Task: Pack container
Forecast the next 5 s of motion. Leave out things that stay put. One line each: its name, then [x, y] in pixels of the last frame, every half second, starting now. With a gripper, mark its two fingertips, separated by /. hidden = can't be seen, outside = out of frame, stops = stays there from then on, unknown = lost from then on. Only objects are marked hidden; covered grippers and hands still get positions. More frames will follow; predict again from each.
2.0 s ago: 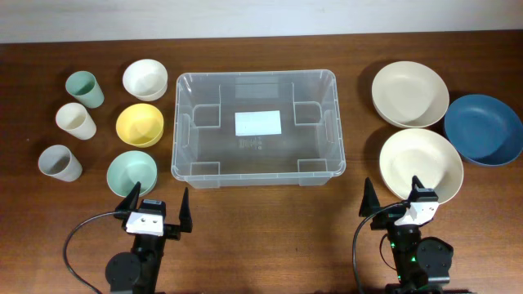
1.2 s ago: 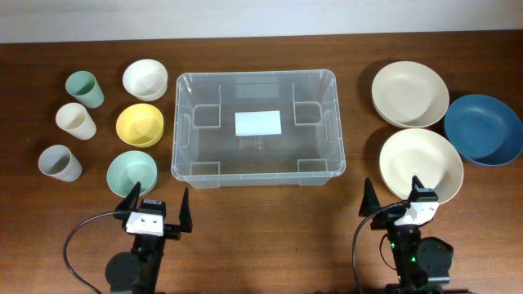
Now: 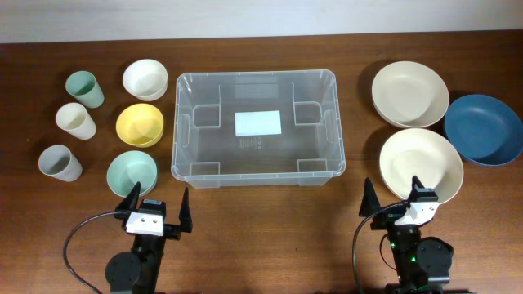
large cream bowl: [421, 166] [421, 166] [421, 166] [421, 166] [421, 166] [421, 166] [421, 166] [417, 165] [422, 161] [433, 154] [379, 122]
robot's right gripper: [368, 179]/[410, 178] [368, 177]/[412, 173] [386, 166]/[435, 168] [451, 185]/[483, 226] [444, 185]/[469, 224] [434, 176]/[461, 208] [424, 182]/[449, 209] [433, 189]/[442, 198] [431, 200]/[431, 200] [448, 191]/[448, 191] [441, 166]/[441, 166]

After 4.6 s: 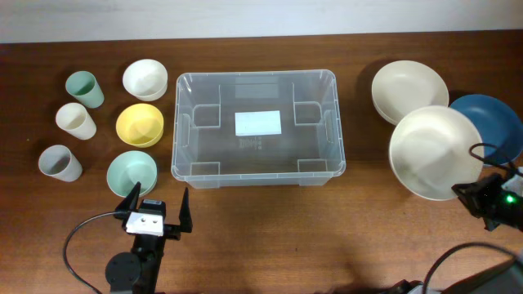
large cream bowl: [436, 153] [365, 115] [295, 90] [237, 103] [231, 119] [233, 127] [234, 129] stops
robot's right gripper: [455, 187]/[455, 187] [436, 152]/[436, 152] [315, 100]/[315, 100] [270, 118]/[270, 118] [269, 130]/[269, 130] [266, 135]/[270, 137] [263, 135]/[275, 139] [367, 54]/[404, 77] [501, 122]/[520, 162] [492, 140]/[506, 177] [480, 149]/[492, 184]

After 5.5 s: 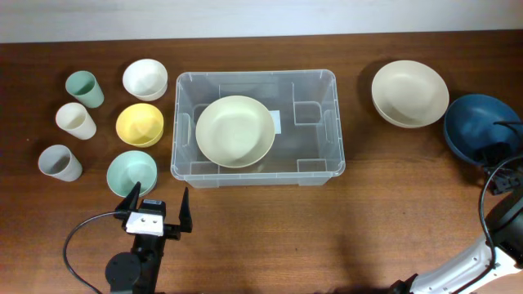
large blue bowl: [483, 130] [490, 148] [463, 117] [410, 57] [266, 76] [230, 114] [233, 125] stops
robot's right gripper: [478, 162]/[487, 186] [497, 186]/[497, 188] [504, 171]/[504, 171] [446, 74]/[446, 74] [287, 95]/[288, 95] [264, 121]/[264, 121] [260, 122]/[267, 125] [253, 122]/[273, 129] [277, 67]/[313, 73] [451, 53]/[485, 82] [423, 99]/[451, 124]

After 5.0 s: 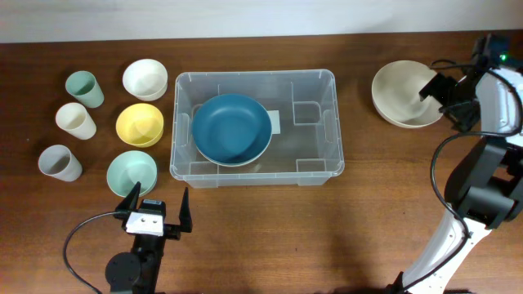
large beige bowl: [410, 94] [410, 94] [410, 94] [410, 94] [403, 94] [419, 70] [382, 71] [300, 97] [233, 120] [231, 127] [231, 127]
robot's right gripper: [423, 99]/[451, 124] [416, 110]/[439, 131] [420, 115]/[433, 128] [420, 119]/[429, 127] [424, 121]/[424, 121] [435, 102]/[435, 102] [379, 50]/[379, 50] [272, 108]/[272, 108] [262, 120]/[266, 121] [266, 109]/[282, 110] [269, 125]/[269, 125]

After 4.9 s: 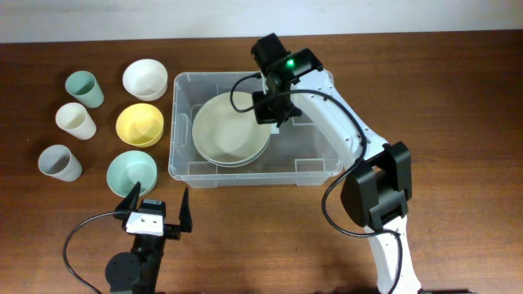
robot's left gripper: [140, 184]/[185, 188] [140, 184]/[185, 188] [140, 184]/[185, 188] [140, 184]/[185, 188] [140, 184]/[185, 188] [140, 184]/[185, 188] [136, 181]/[183, 185] [73, 151]/[133, 147] [77, 165]/[121, 146] [78, 196]/[109, 165] [96, 203]/[121, 175]
robot's right gripper: [268, 120]/[268, 120] [265, 105]/[298, 101] [377, 80]/[427, 89] [463, 127]/[500, 156] [465, 126]/[496, 156] [455, 137]/[483, 167] stops

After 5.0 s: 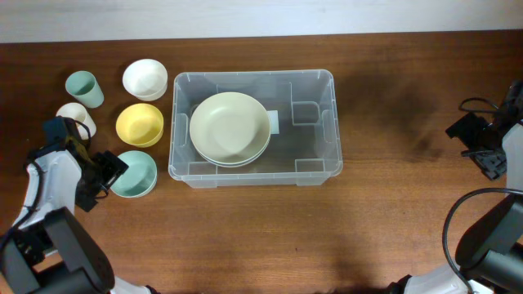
small mint green bowl: [132, 174] [132, 174] [134, 172] [124, 156] [142, 81] [257, 92] [295, 110] [300, 116] [297, 126] [295, 134] [294, 134]
robot's left gripper: [96, 203]/[121, 175] [109, 203]/[129, 183] [119, 193]/[122, 190] [109, 176]/[109, 176] [125, 97]/[125, 97] [253, 91]/[253, 91] [271, 110]/[271, 110] [278, 115]/[279, 115] [274, 120]/[277, 120] [265, 109]/[287, 112] [157, 61]/[200, 53]

